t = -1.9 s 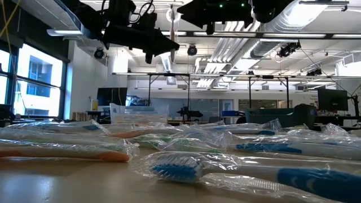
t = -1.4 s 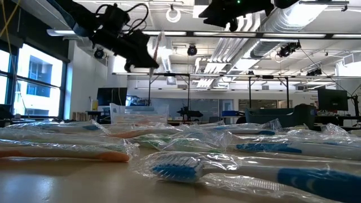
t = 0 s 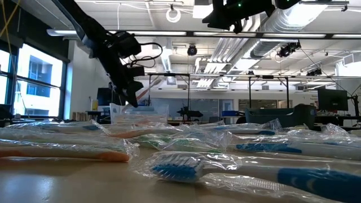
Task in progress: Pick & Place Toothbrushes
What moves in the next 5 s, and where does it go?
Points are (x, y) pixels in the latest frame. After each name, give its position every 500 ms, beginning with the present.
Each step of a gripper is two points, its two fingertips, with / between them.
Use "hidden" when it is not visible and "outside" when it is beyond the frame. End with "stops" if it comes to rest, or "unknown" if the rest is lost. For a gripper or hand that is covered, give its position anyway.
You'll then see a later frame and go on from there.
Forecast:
wrapped orange toothbrush: (142, 95) (140, 106) (139, 120) stops
robot's left gripper: (136, 105)/(136, 106) (134, 105)/(137, 107) (135, 104)/(138, 105) (144, 79)/(148, 79) (138, 64)/(138, 64) (116, 67)/(116, 67) (112, 68)/(112, 68) (103, 71)/(103, 70) (130, 59)/(130, 59) (129, 56)/(129, 56) (112, 45)/(112, 45)
robot's right gripper: (203, 22)/(208, 26) (203, 22)/(208, 26) (203, 22)/(208, 26) (203, 23)/(208, 26) (203, 27)/(208, 30) (203, 27)/(208, 30) (203, 27)/(208, 30) (203, 27)/(208, 31) (205, 40)/(210, 43) (204, 38)/(208, 42) (198, 33)/(203, 37)

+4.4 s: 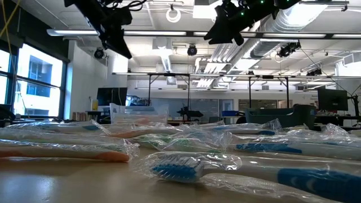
wrapped blue and white toothbrush: (203, 127) (203, 127) (203, 127) (203, 127) (203, 127) (203, 127) (203, 127) (203, 124) (203, 101) (215, 64) (239, 56)
robot's left gripper: (131, 58)/(131, 57) (115, 50)/(115, 50) (98, 26)/(98, 26) (95, 22)/(95, 22) stops
robot's right gripper: (205, 39)/(209, 43) (200, 33)/(205, 37) (185, 49)/(191, 52) (181, 83)/(190, 87) (181, 106)/(189, 109) (181, 122)/(190, 123) (182, 130)/(189, 131) (185, 129)/(185, 129) (183, 94)/(184, 94) (201, 53)/(202, 53) (226, 57)/(226, 57)

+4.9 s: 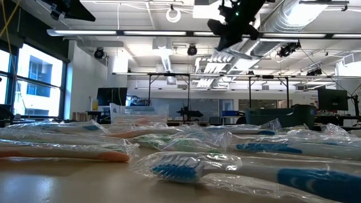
wrapped blue and white toothbrush: (234, 53) (260, 67) (273, 79) (276, 94) (280, 99) (282, 109) (281, 114) stops
robot's right gripper: (220, 52)/(221, 52) (245, 72)/(246, 72) (256, 90)/(257, 90) (264, 106)/(264, 106) (267, 113)/(267, 113) (267, 114)/(271, 112) (269, 110)/(271, 109) (262, 86)/(262, 86) (242, 62)/(242, 62) (222, 46)/(222, 46) (217, 39)/(217, 39)

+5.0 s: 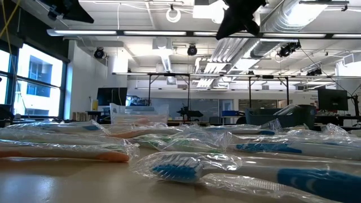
robot's right gripper: (217, 39)/(217, 39) (215, 32)/(215, 32) (215, 28)/(215, 28) (215, 28)/(215, 28) (225, 38)/(226, 39) (231, 53)/(234, 56) (230, 57)/(233, 58) (213, 46)/(215, 48) (194, 33)/(196, 35) (180, 66)/(182, 66) (178, 101)/(180, 102)

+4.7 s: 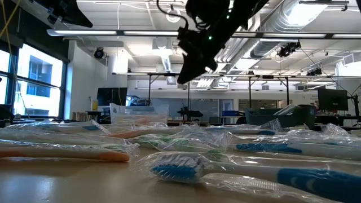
wrapped dark toothbrush: (185, 130) (185, 130) (185, 130) (185, 130) (185, 130) (185, 130) (184, 126) (183, 122) (181, 99) (182, 77) (183, 57)
robot's right gripper: (179, 83)/(181, 84) (178, 110)/(180, 111) (181, 123)/(183, 123) (179, 128)/(182, 128) (179, 131)/(181, 132) (180, 132)/(180, 132) (180, 132)/(180, 132) (179, 123)/(179, 123) (176, 96)/(176, 96) (178, 66)/(178, 66) (181, 55)/(181, 56)

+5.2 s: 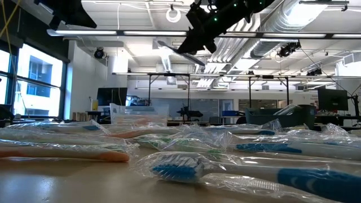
wrapped dark toothbrush: (181, 53) (183, 43) (181, 37) (180, 34) (180, 31) (179, 27) (179, 26) (178, 24) (178, 20) stops
robot's left gripper: (97, 28)/(97, 28) (118, 29)/(118, 29) (140, 26)/(140, 26) (146, 24)/(146, 24) (145, 21)/(145, 21) (144, 23)/(147, 17) (144, 23)/(148, 16) (144, 22)/(148, 14) (151, 14)/(153, 5) (164, 18)/(165, 9) (165, 13)/(166, 5)
robot's right gripper: (179, 51)/(179, 51) (180, 41)/(181, 41) (180, 35)/(180, 35) (178, 30)/(178, 30) (178, 28)/(178, 28) (177, 24)/(178, 24) (177, 23)/(177, 23) (177, 20)/(177, 20) (175, 15)/(175, 15) stops

